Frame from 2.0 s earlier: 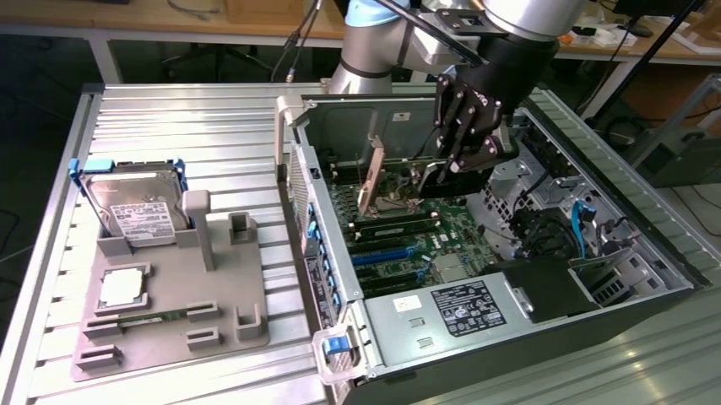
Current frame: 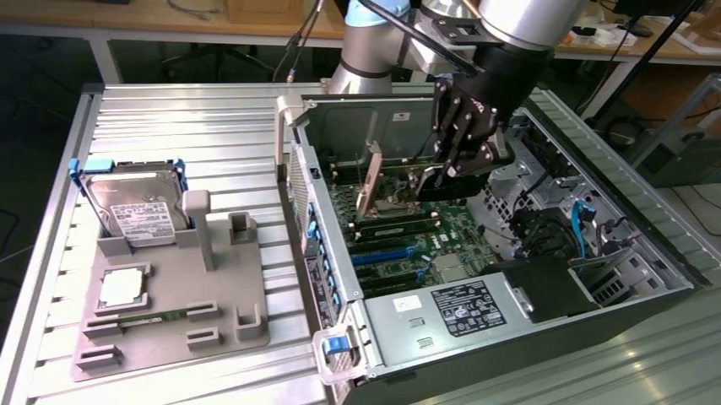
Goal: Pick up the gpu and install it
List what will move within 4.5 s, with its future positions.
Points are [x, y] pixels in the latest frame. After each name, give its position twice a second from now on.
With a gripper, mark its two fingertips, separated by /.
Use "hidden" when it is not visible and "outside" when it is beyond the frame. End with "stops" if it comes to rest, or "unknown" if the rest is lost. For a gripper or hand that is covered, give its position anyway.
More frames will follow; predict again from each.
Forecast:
graphics card: [419, 185] [418, 186] [417, 188] [416, 190] [416, 192] [415, 193] [414, 194] stops
gripper: [437, 171]/[443, 181] [436, 173]/[441, 183] [435, 175]/[440, 185] [434, 177]/[439, 187] [433, 178]/[438, 189] [432, 180]/[437, 191] [431, 182]/[436, 192] stops

